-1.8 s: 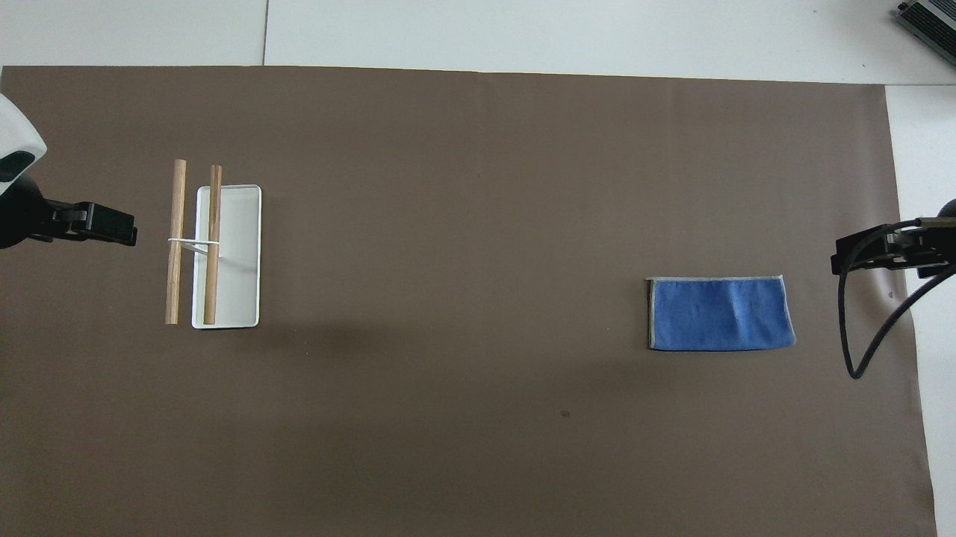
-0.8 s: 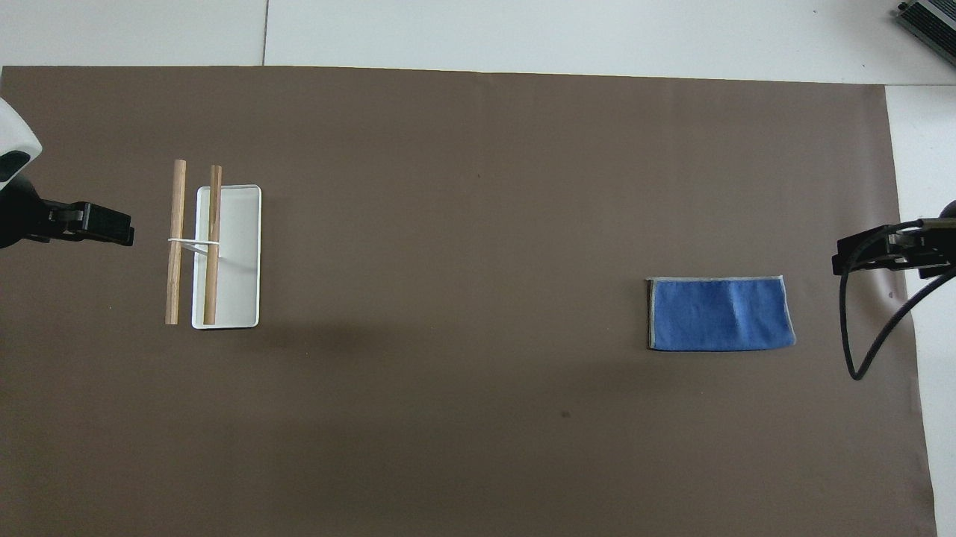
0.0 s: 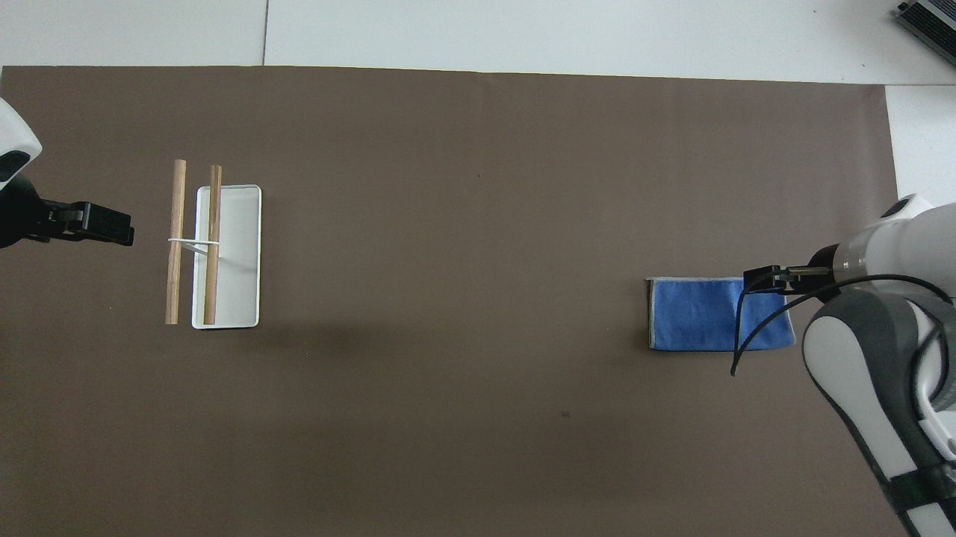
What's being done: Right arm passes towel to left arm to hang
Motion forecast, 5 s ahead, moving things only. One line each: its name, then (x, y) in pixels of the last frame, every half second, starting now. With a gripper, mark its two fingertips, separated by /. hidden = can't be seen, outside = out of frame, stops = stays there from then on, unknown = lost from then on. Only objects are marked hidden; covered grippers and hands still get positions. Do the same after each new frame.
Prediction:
blue towel: (720, 313) (720, 313) (720, 313) (716, 311) (708, 302) (690, 268) (650, 232) (554, 202) (472, 194) (441, 198) (440, 197)
robot's left gripper: (124, 234)/(44, 231) (124, 234)/(44, 231) (124, 234)/(44, 231) (124, 234)/(44, 231) (124, 234)/(44, 231) (124, 234)/(44, 231) (124, 234)/(44, 231) (124, 234)/(44, 231) (124, 234)/(45, 231) (129, 234)/(49, 233) (218, 191)/(159, 231)
robot's right gripper: (775, 278)/(720, 277) (752, 292)/(702, 291) (756, 305)/(707, 304) (736, 302)/(716, 302) (717, 286)/(715, 286) (704, 247)/(702, 247) (655, 210)/(654, 209) (565, 184)/(564, 182) (479, 179)/(479, 177) (460, 184)/(460, 182) (463, 182)/(463, 180)

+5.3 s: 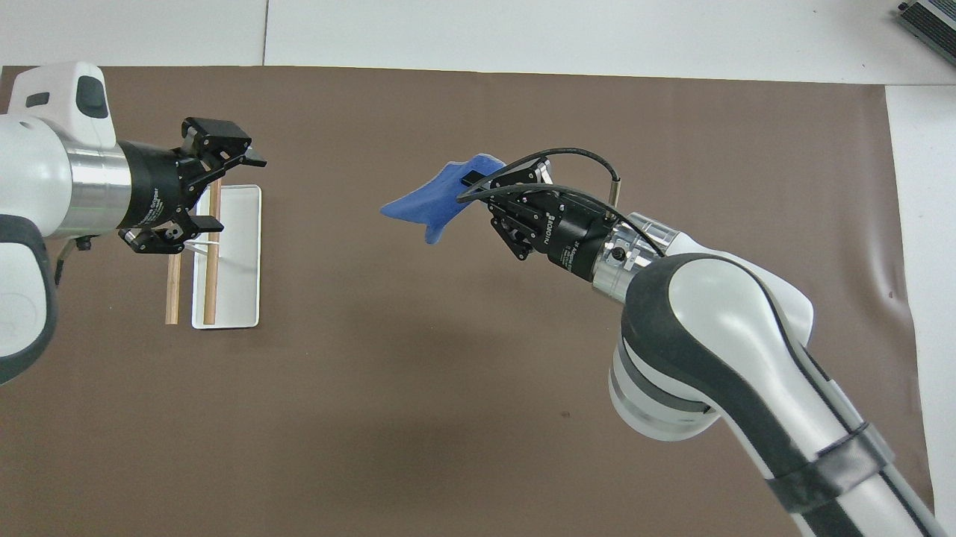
blue towel: (442, 195) (433, 195) (425, 200) (422, 209) (421, 205) (415, 199) (409, 210) (409, 215) (404, 211) (371, 216) (309, 229)
robot's left gripper: (254, 159)/(214, 218) (302, 140)/(292, 212) (331, 131)/(333, 204) (357, 137)/(357, 206) (358, 146)/(359, 214) (363, 152)/(363, 216) (370, 172)/(370, 198) (373, 188)/(373, 190) (355, 180)/(355, 182) (314, 166)/(314, 167) (277, 160)/(277, 161)
robot's right gripper: (465, 181)/(465, 179) (468, 173)/(469, 170) (451, 183)/(451, 180) (443, 189)/(444, 186) (446, 184)/(447, 181) (444, 180)/(445, 177) (444, 190)/(445, 187) (433, 200)/(434, 197) (434, 200)/(435, 196) (471, 219)/(475, 175) (558, 208)/(533, 173)

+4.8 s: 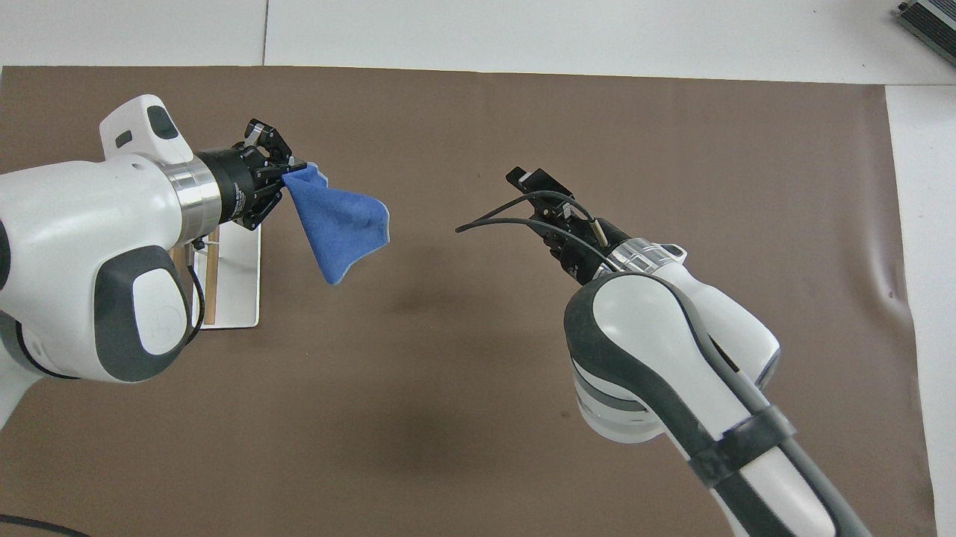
blue towel: (338, 224) (276, 234) (235, 233) (210, 221) (193, 211) (183, 205) (177, 203) (177, 202) (185, 206) (191, 212) (196, 217)
robot's left gripper: (297, 161)/(297, 162) (245, 174)/(245, 175) (188, 183)/(187, 184) (132, 174)/(131, 175) (112, 158)/(112, 159) (92, 156)/(91, 158) (84, 155)/(83, 156) (92, 144)/(91, 145) (112, 170)/(111, 171) (125, 211)/(124, 212) (135, 230)/(134, 231)
robot's right gripper: (517, 218)/(503, 174) (590, 194)/(556, 169) (642, 185)/(598, 178) (691, 196)/(642, 208) (742, 202)/(683, 211) (789, 222)/(723, 227) (821, 243)/(752, 236) (854, 255)/(782, 245) (894, 267)/(817, 254) (901, 255)/(823, 242) (890, 257)/(812, 245)

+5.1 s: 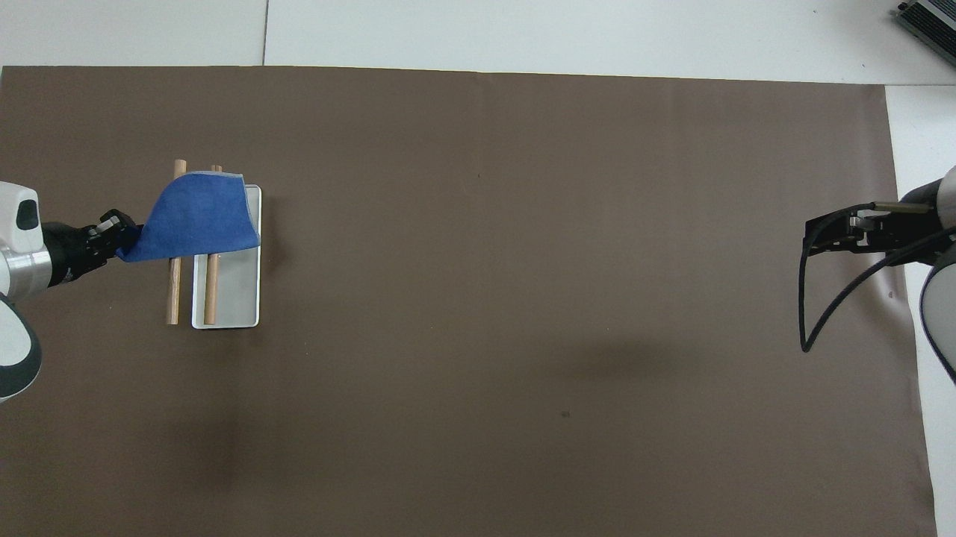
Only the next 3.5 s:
robot's left gripper: (139, 228)/(131, 235) (128, 198)/(89, 232) (100, 187)/(53, 220) (58, 193)/outside (91, 221)/(10, 238) (93, 229)/(4, 241) (99, 228)/(9, 237) (105, 223)/(15, 232)
robot's right gripper: (888, 256)/(810, 246) (902, 257)/(823, 245) (906, 258)/(826, 247) (910, 270)/(830, 259) stops

